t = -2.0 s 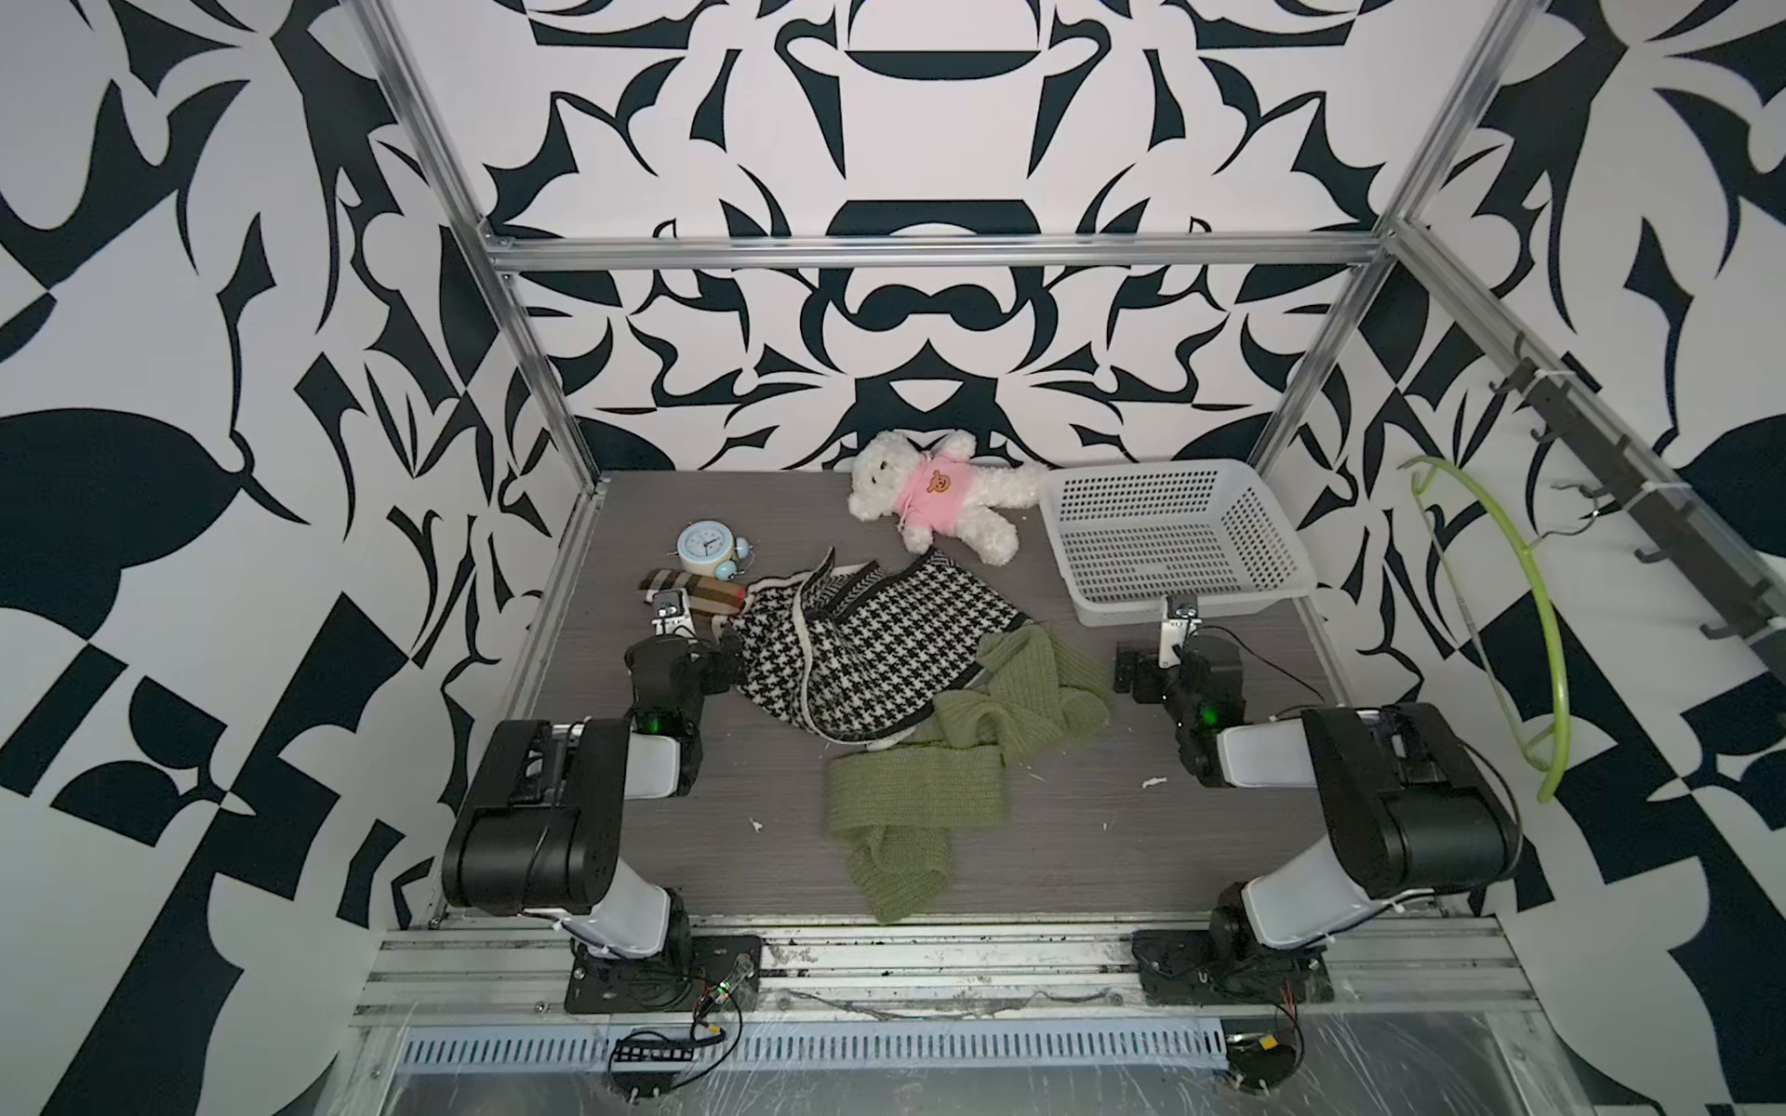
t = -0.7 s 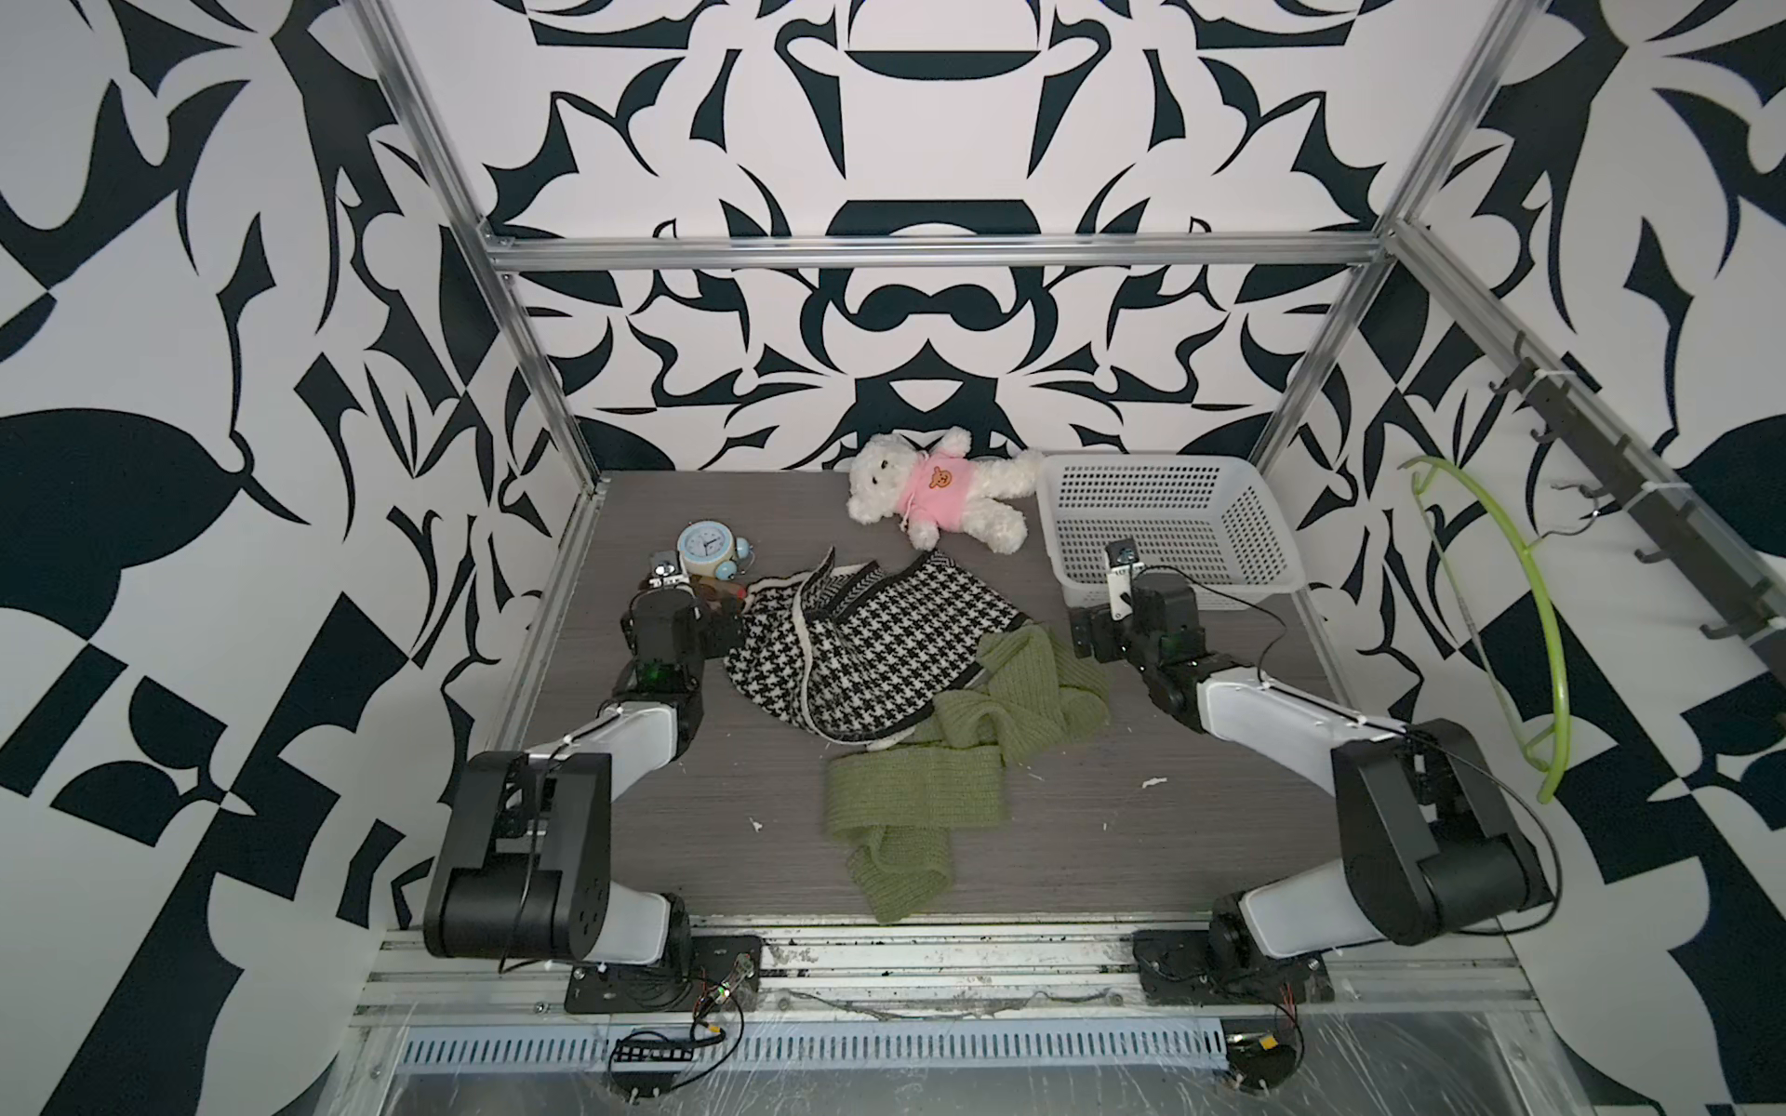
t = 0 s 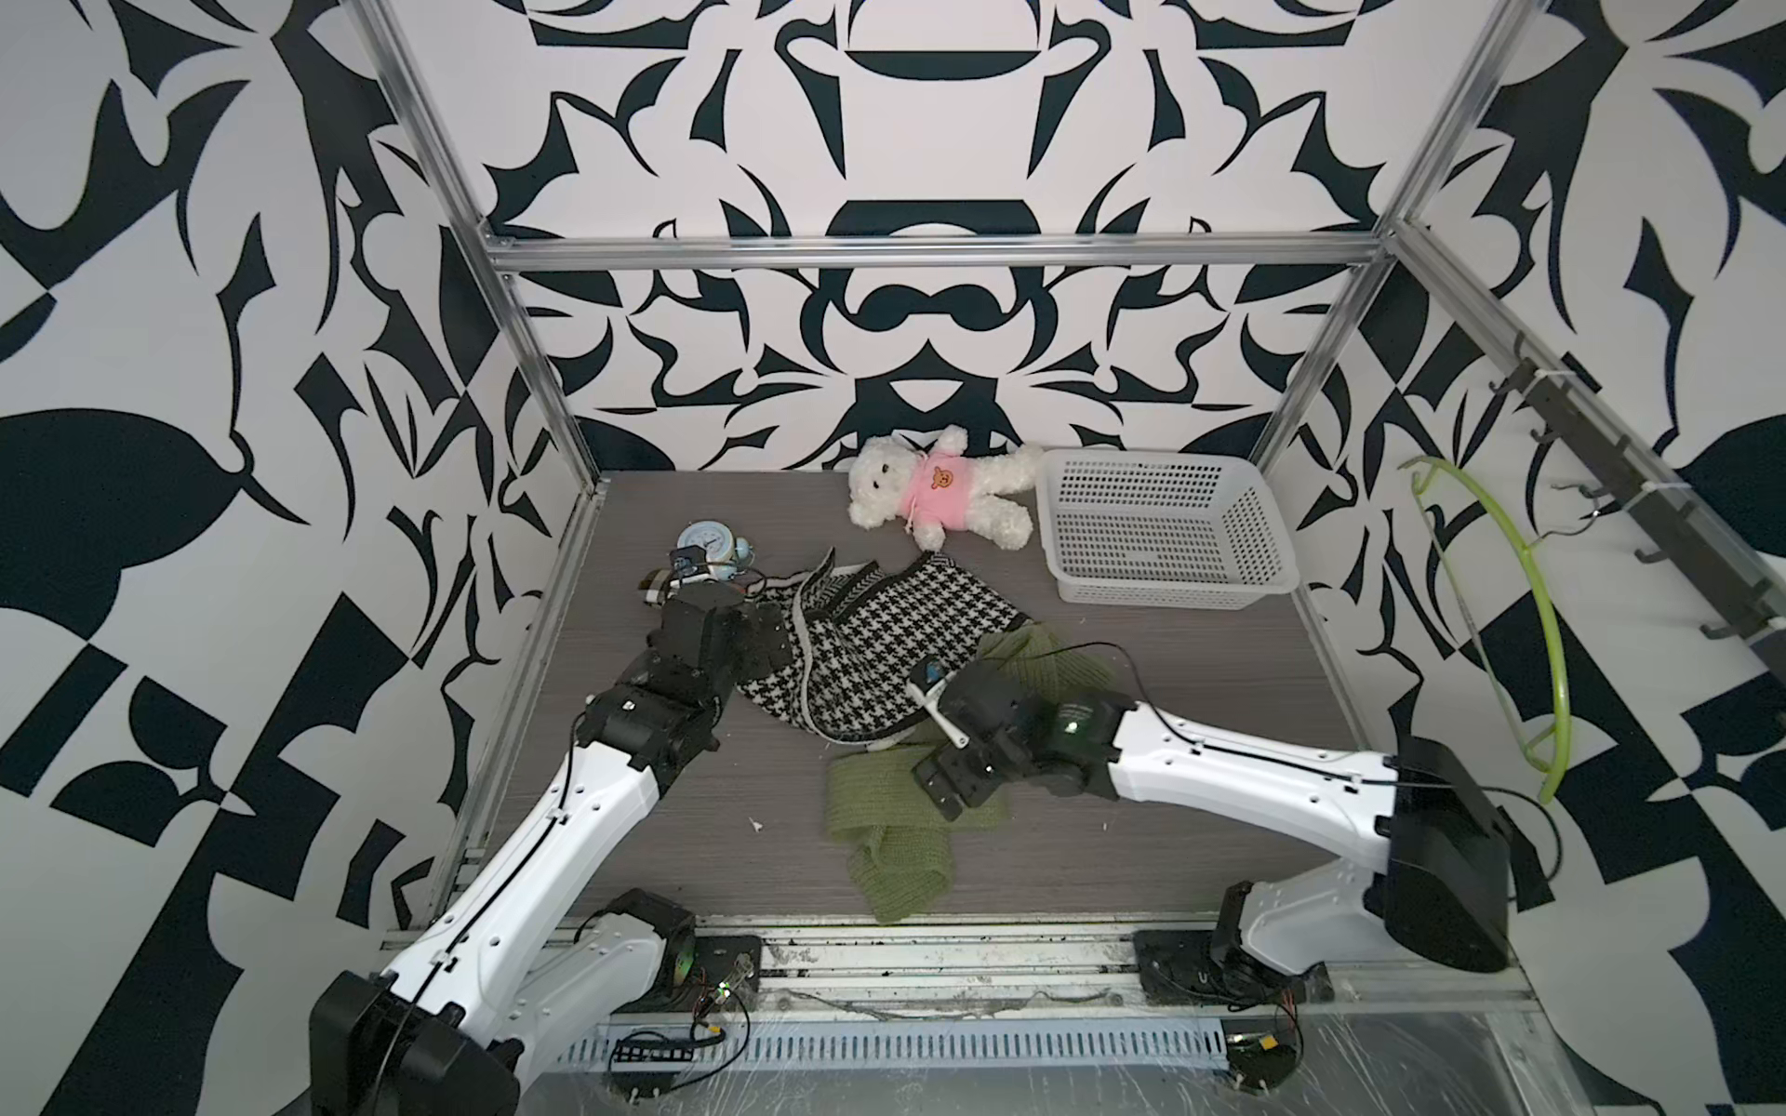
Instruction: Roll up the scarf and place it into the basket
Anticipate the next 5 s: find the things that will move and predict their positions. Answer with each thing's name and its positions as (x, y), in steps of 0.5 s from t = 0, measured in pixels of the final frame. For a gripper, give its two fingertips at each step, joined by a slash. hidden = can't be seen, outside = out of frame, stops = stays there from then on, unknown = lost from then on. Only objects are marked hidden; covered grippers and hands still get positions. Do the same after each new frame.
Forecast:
green knit scarf: (912, 815) (912, 815) (907, 812) (879, 773) (776, 711) (887, 793) (954, 843) (952, 845) (949, 848) (949, 848) (962, 839)
robot's left gripper: (697, 630)/(772, 612) (682, 639)/(759, 618) (683, 642)/(759, 622) (570, 597)/(649, 552) (515, 592)/(597, 539) (531, 586)/(610, 534) (585, 588)/(657, 542) (616, 613)/(682, 569) (609, 618)/(675, 572) (612, 618)/(677, 572) (754, 685)/(817, 655)
robot's right gripper: (924, 773)/(977, 725) (922, 773)/(948, 754) (926, 757)/(926, 757) (840, 655)/(840, 655) (705, 596)/(705, 596) (957, 614)/(957, 614) (1063, 724)/(1139, 708) (883, 806)/(931, 761) (823, 921)/(850, 864) (847, 880)/(848, 878) (904, 801)/(906, 799)

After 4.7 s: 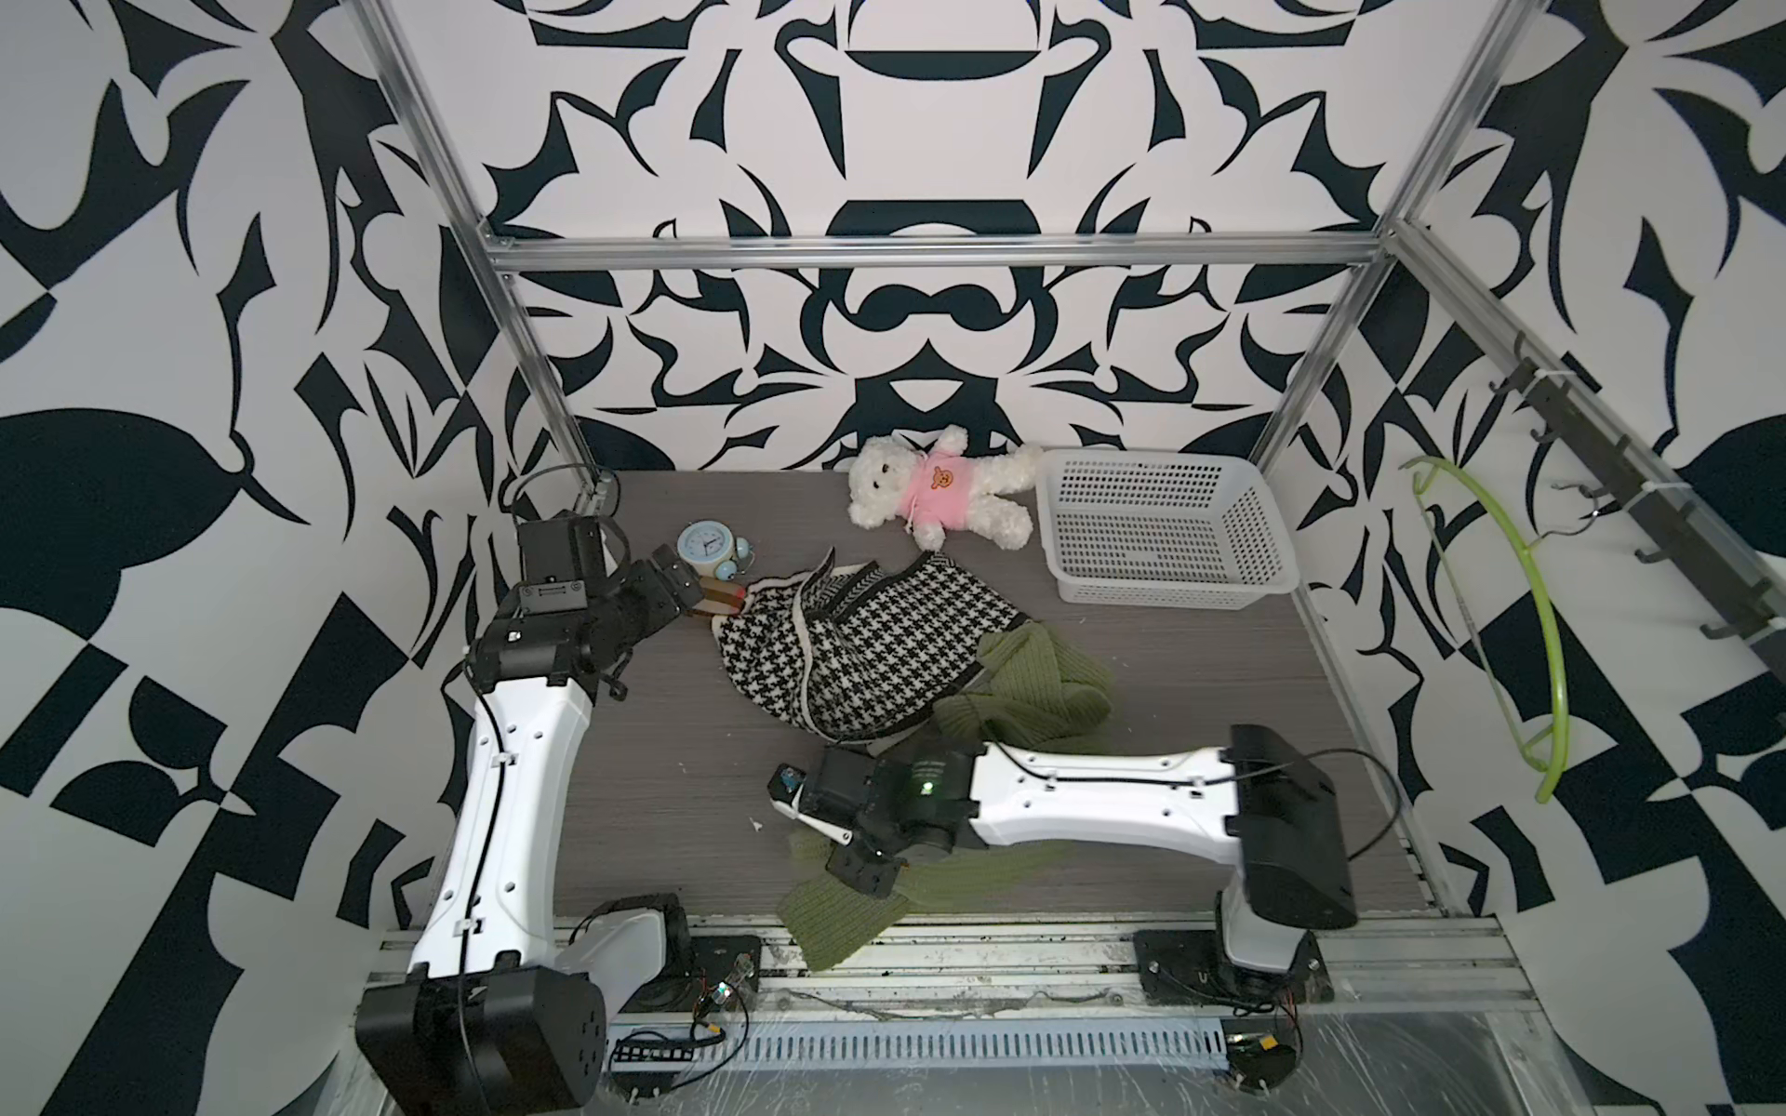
green knit scarf: (949, 848) (970, 833) (992, 818) (999, 809) (985, 807) (999, 798) (1053, 776) (1075, 766) (1055, 784) (1055, 782) (1072, 764)
robot's left gripper: (629, 619)/(693, 574) (806, 760)/(871, 735) (867, 843)/(932, 814) (863, 836)/(925, 803) (795, 724)/(858, 696) (805, 782)/(870, 755) (825, 809)/(882, 771) (774, 799)/(839, 769) (734, 833)/(804, 800) (767, 818)/(767, 818) (747, 805)/(747, 805)
robot's right gripper: (847, 856)/(848, 854) (1031, 714)/(1034, 712) (1200, 647)/(1208, 646) (1250, 605)/(1258, 603) (1096, 711)/(1102, 708) (1068, 757)/(1072, 754) (1280, 583)/(1287, 583) (1158, 549)/(1167, 546) (1234, 566)/(1242, 565) (1246, 574)/(1254, 573) (1280, 586)/(1288, 586)

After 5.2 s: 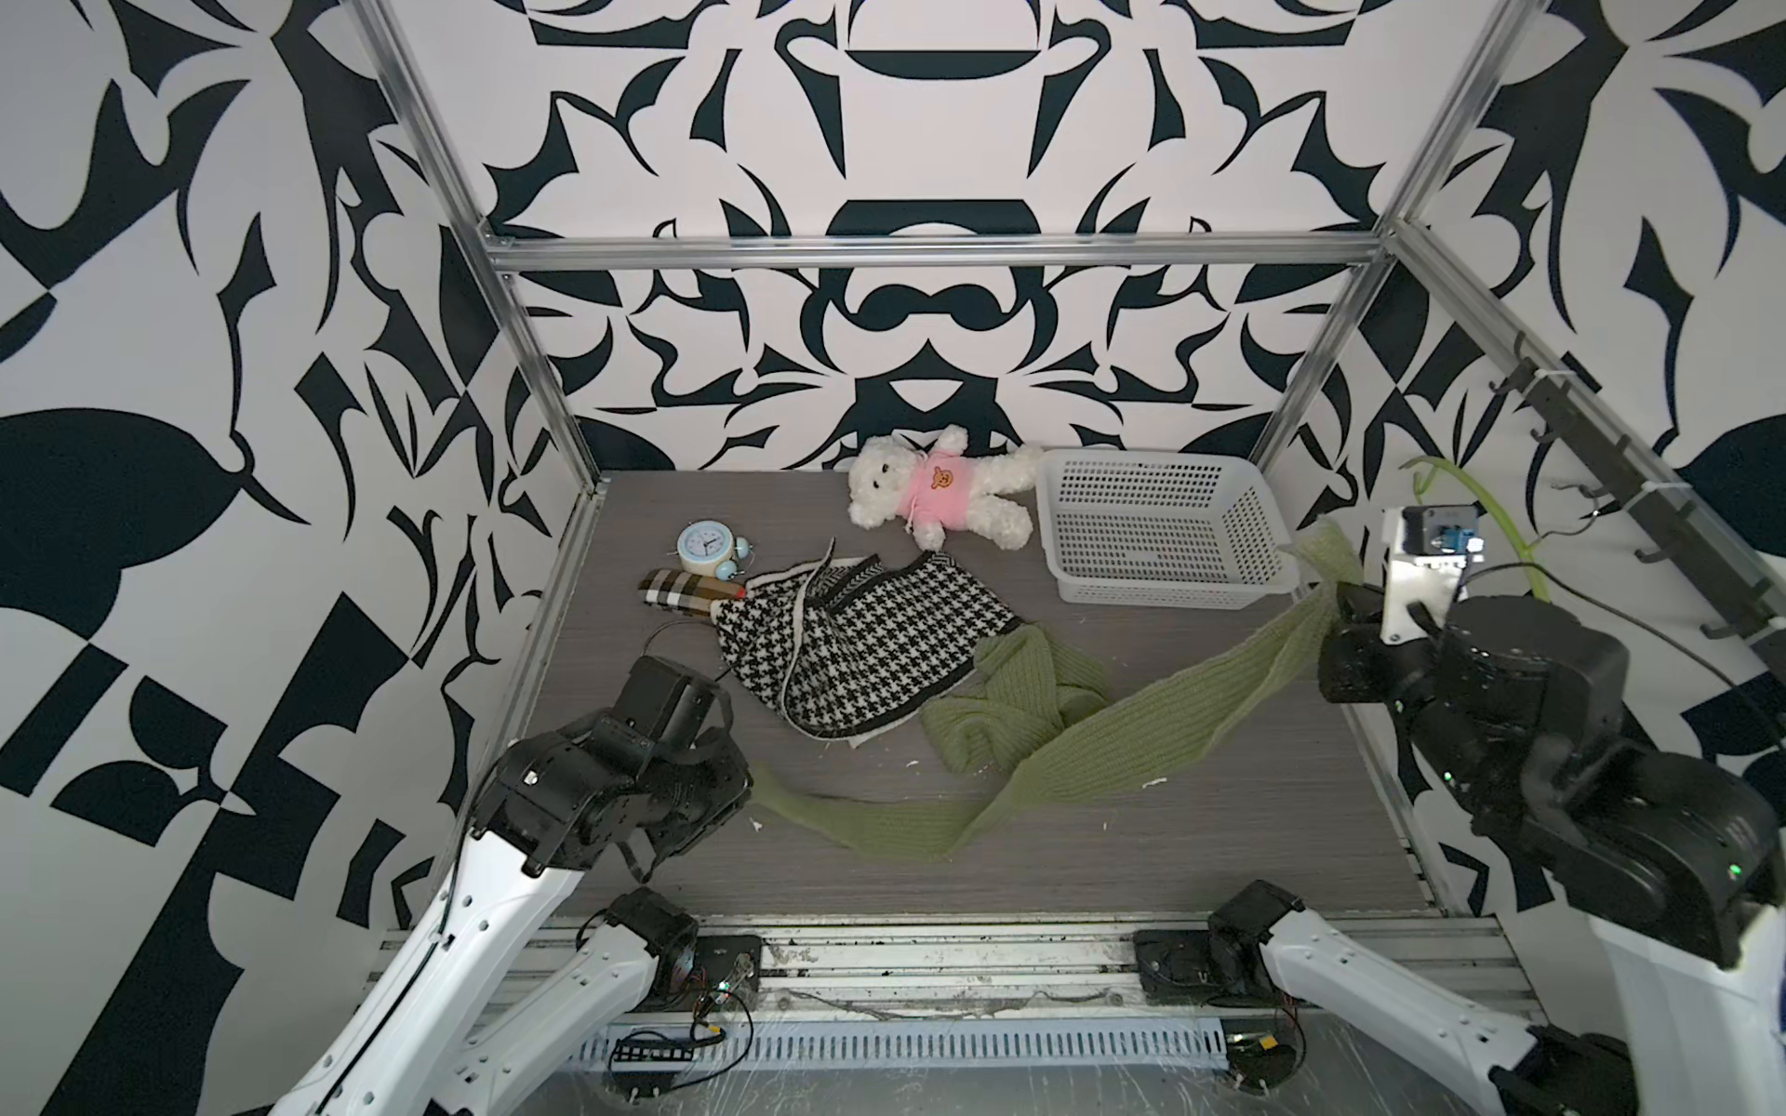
green knit scarf: (1083, 753) (1083, 781) (1097, 785) (1022, 786) (979, 784) (960, 784) (951, 786) (959, 797) (969, 814) (967, 844) (961, 855)
robot's left gripper: (745, 792)/(745, 792) (775, 756)/(775, 756) (740, 778)/(740, 778) (734, 729)/(747, 711) (734, 722)/(778, 675) (724, 751)/(761, 714) (723, 756)/(746, 735) (718, 787)/(745, 764) (740, 796)/(740, 796) (709, 739)/(740, 688) (786, 738)/(823, 694)
robot's right gripper: (1321, 580)/(1327, 580) (1287, 549)/(1291, 549) (1298, 584)/(1298, 584) (1240, 576)/(1240, 576) (1203, 607)/(1203, 607) (964, 774)/(964, 774) (893, 803)/(893, 802) (921, 824)/(921, 824) (935, 837)/(935, 836) (982, 889)/(982, 889) (952, 874)/(952, 874)

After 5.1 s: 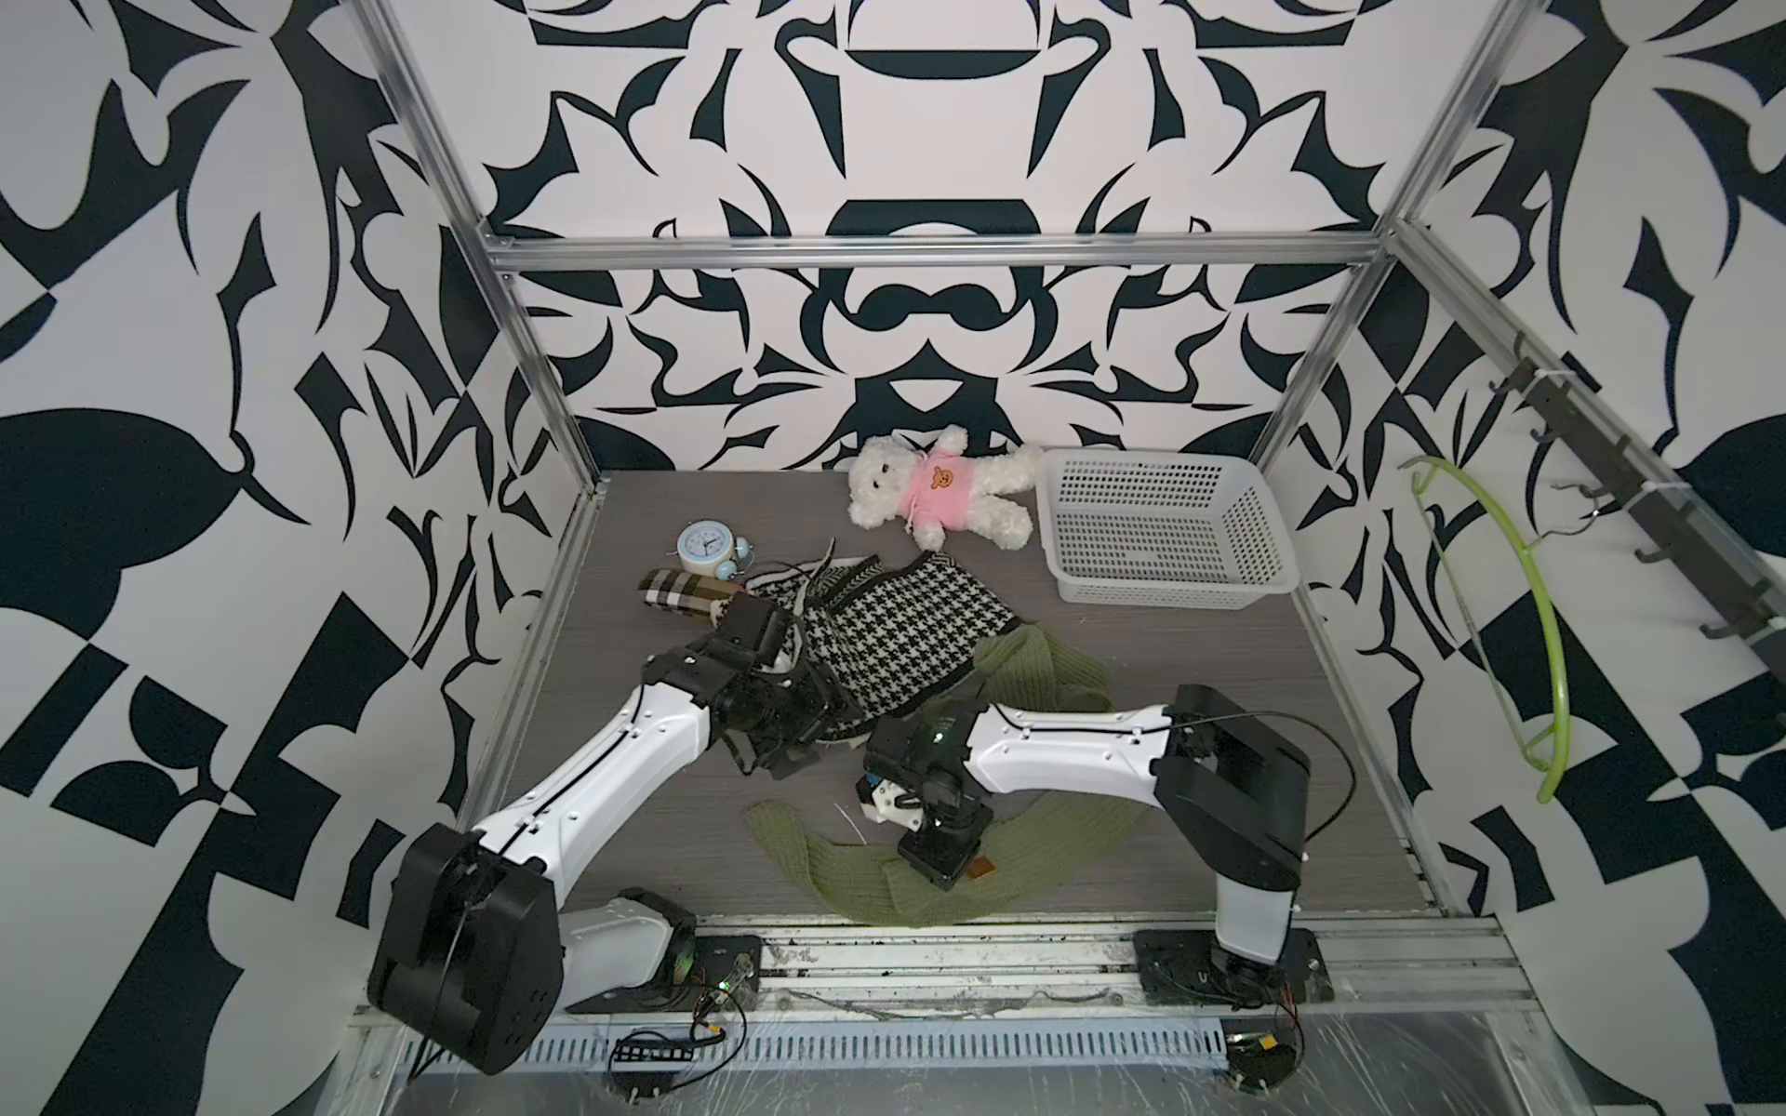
green knit scarf: (960, 857) (966, 859) (960, 859) (1003, 817) (1056, 790) (1015, 783) (1011, 793) (979, 799) (953, 805) (937, 811) (922, 818)
robot's left gripper: (816, 751)/(857, 711) (810, 825)/(850, 782) (754, 869)/(801, 829) (768, 840)/(814, 803) (782, 822)/(828, 792) (702, 728)/(740, 682) (781, 747)/(821, 711) (878, 760)/(910, 732) (734, 795)/(775, 761) (762, 800)/(803, 767) (748, 822)/(791, 789)
robot's right gripper: (937, 881)/(937, 881) (933, 884)/(933, 884) (937, 873)/(937, 873) (998, 789)/(998, 789) (1025, 733)/(1025, 733) (934, 728)/(934, 727) (955, 738)/(1003, 718) (1058, 728)/(1116, 735) (1073, 770)/(1119, 779) (1080, 798)/(1081, 798) (1078, 790)/(1123, 796)

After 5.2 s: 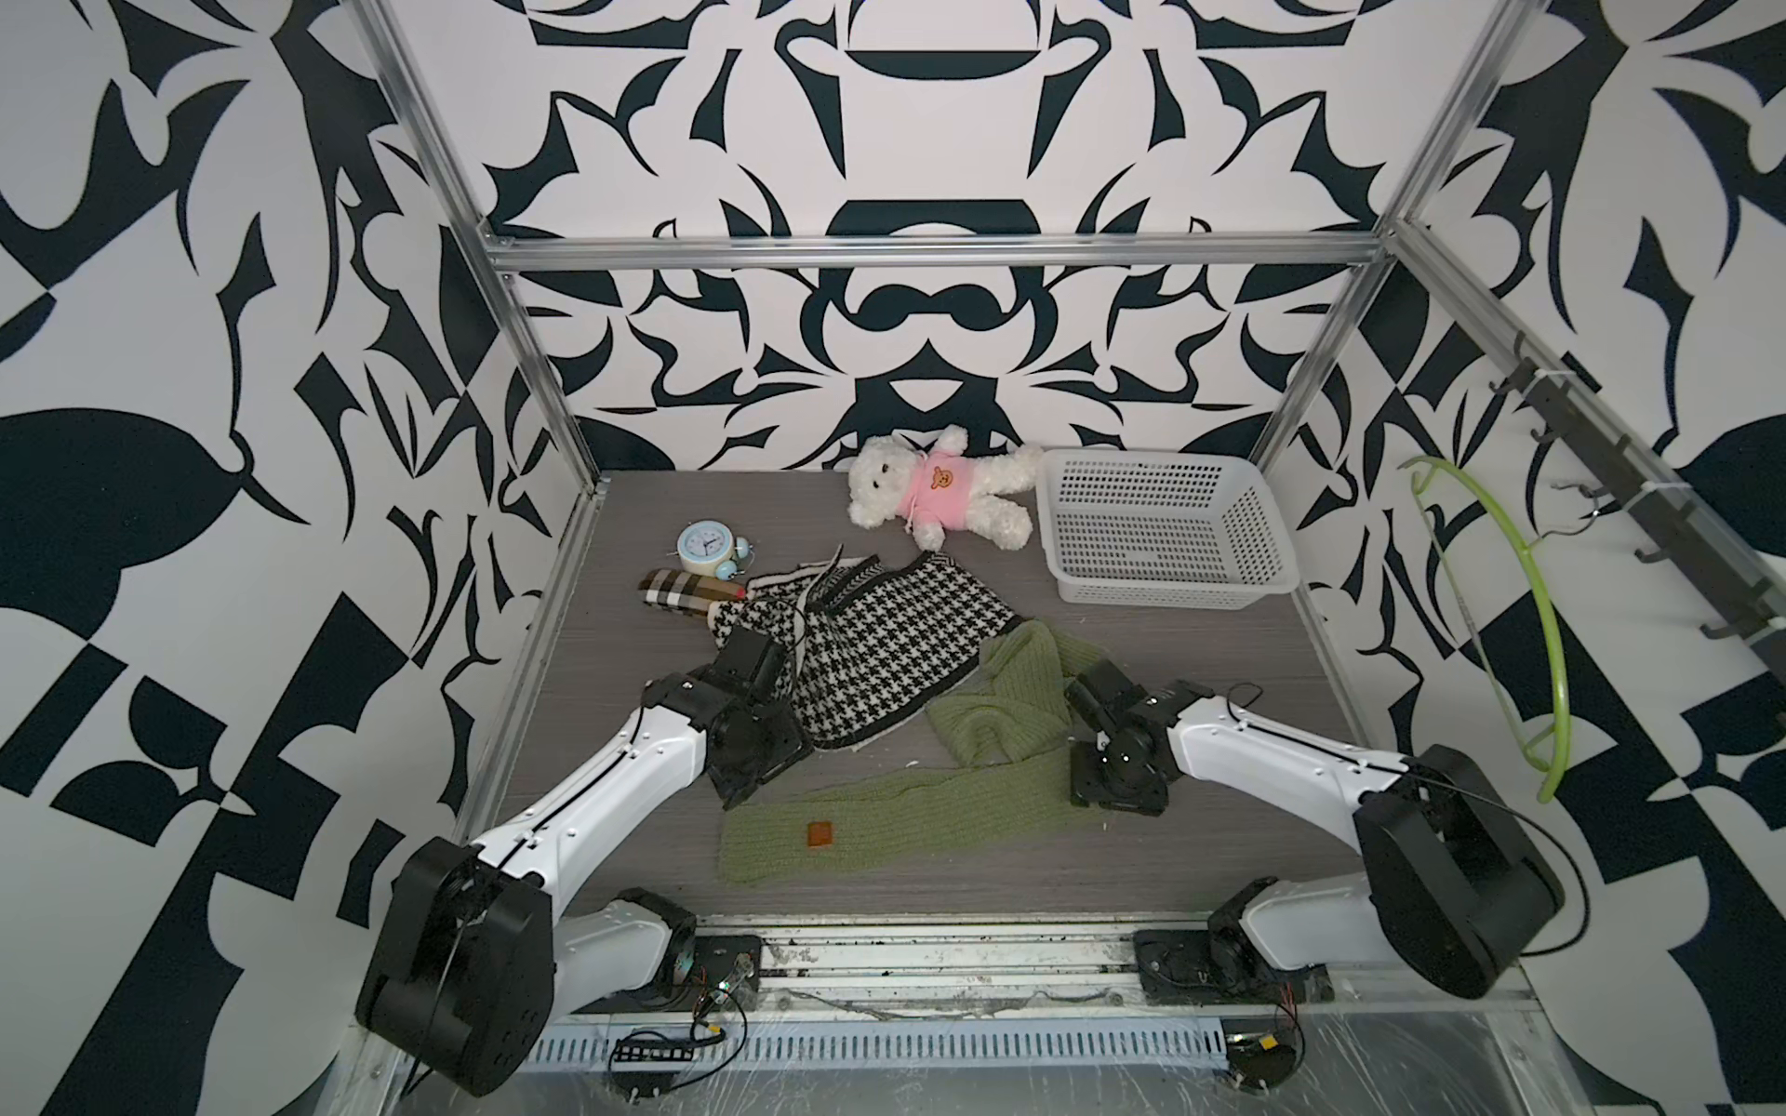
green knit scarf: (915, 820) (976, 810) (952, 821) (923, 829) (915, 829) (925, 814) (979, 795) (1041, 801) (1002, 812) (960, 819) (952, 820)
robot's left gripper: (756, 782)/(800, 751) (772, 713)/(817, 685) (770, 704)/(813, 673) (741, 688)/(780, 653) (812, 818)/(849, 795) (869, 773)/(869, 773) (1134, 664)/(1135, 663) (1049, 694)/(1097, 648) (917, 794)/(968, 747) (809, 796)/(867, 751) (805, 748)/(864, 708)
robot's right gripper: (1075, 795)/(1118, 801) (1142, 756)/(1143, 756) (1038, 749)/(1039, 749) (833, 843)/(893, 812) (950, 758)/(1000, 748) (976, 780)/(1000, 774) (1177, 703)/(1233, 718) (1175, 715)/(1227, 722) (1061, 738)/(1098, 736) (1015, 779)/(1044, 771) (945, 801)/(964, 792)

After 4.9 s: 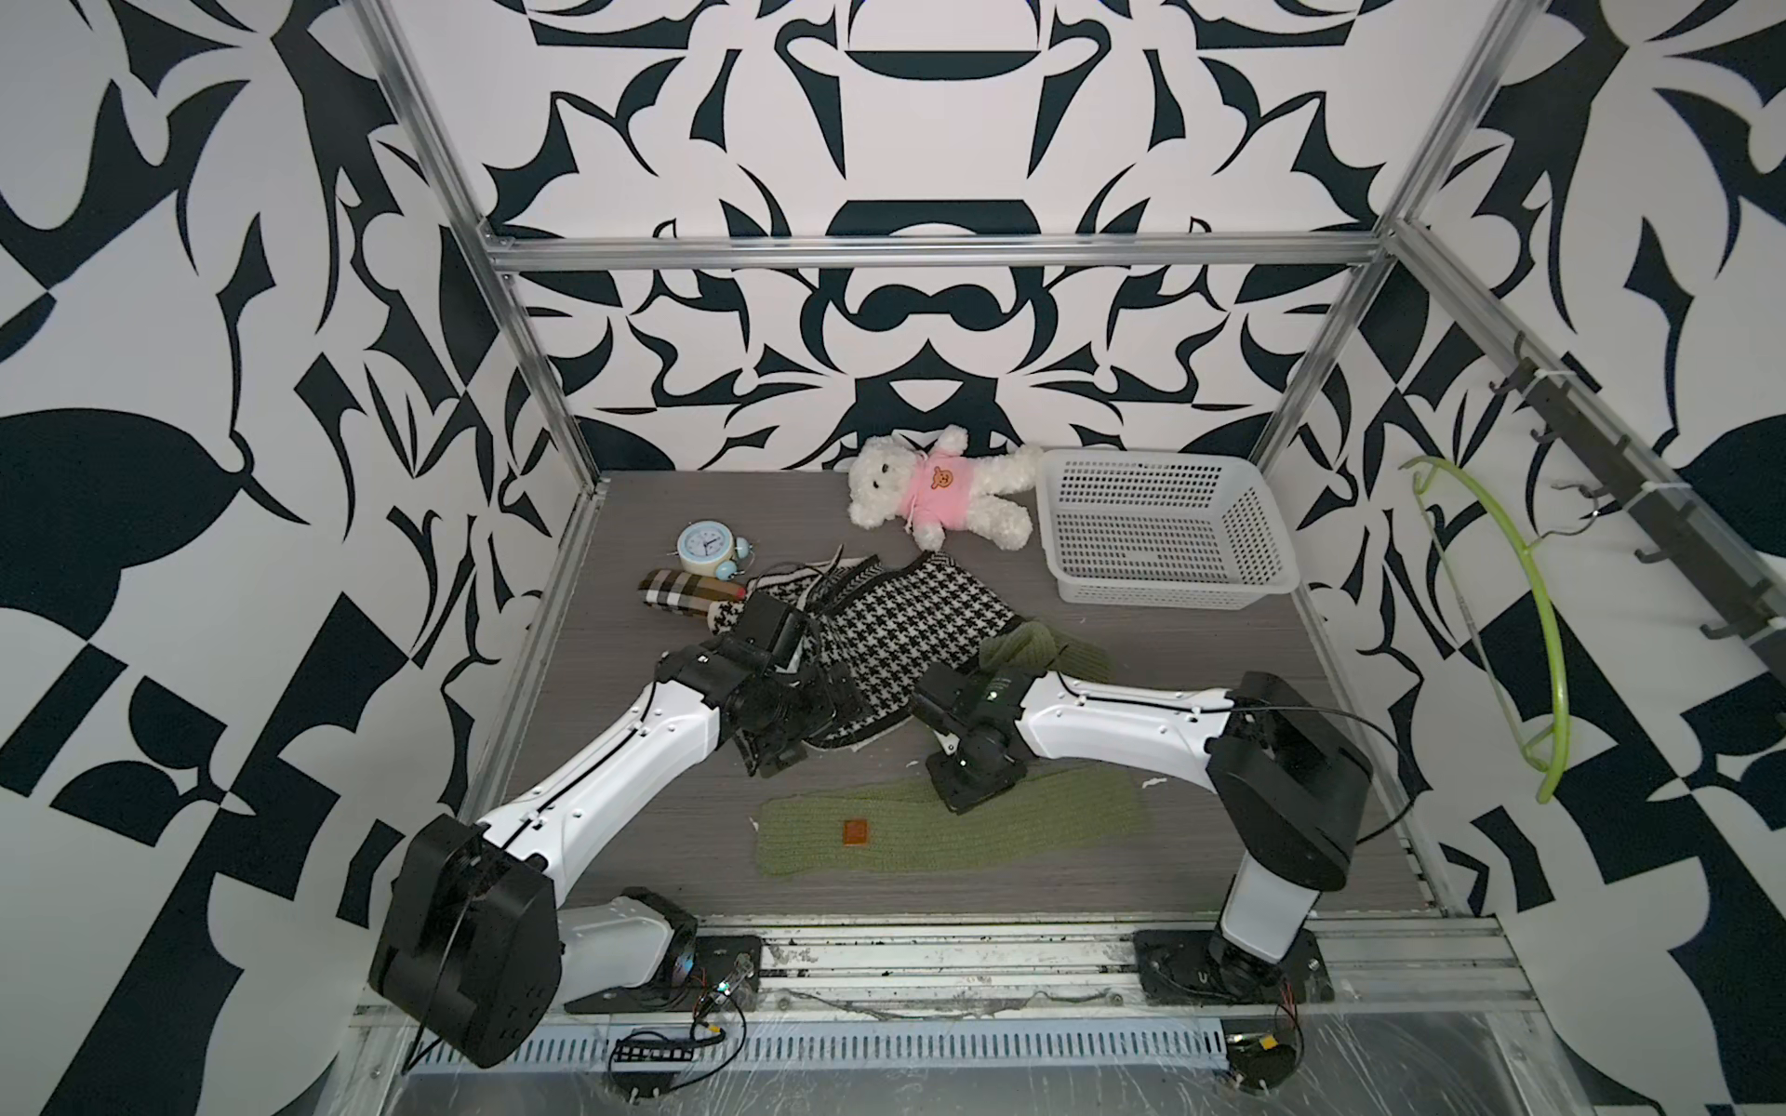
robot's left gripper: (806, 749)/(866, 710) (802, 746)/(861, 707) (801, 744)/(860, 705) (803, 748)/(861, 708) (803, 749)/(861, 709) (806, 748)/(865, 708) (810, 750)/(868, 709) (812, 749)/(870, 709) (817, 749)/(874, 708) (866, 807)/(925, 771) (841, 805)/(901, 767)
robot's right gripper: (949, 801)/(969, 792) (947, 796)/(947, 796) (931, 799)/(952, 788) (940, 806)/(951, 800) (948, 791)/(949, 791) (942, 800)/(946, 797) (944, 803)/(944, 803) (944, 791)/(944, 791) (927, 773)/(948, 763) (996, 793)/(1020, 785) (1024, 781)/(1046, 778)

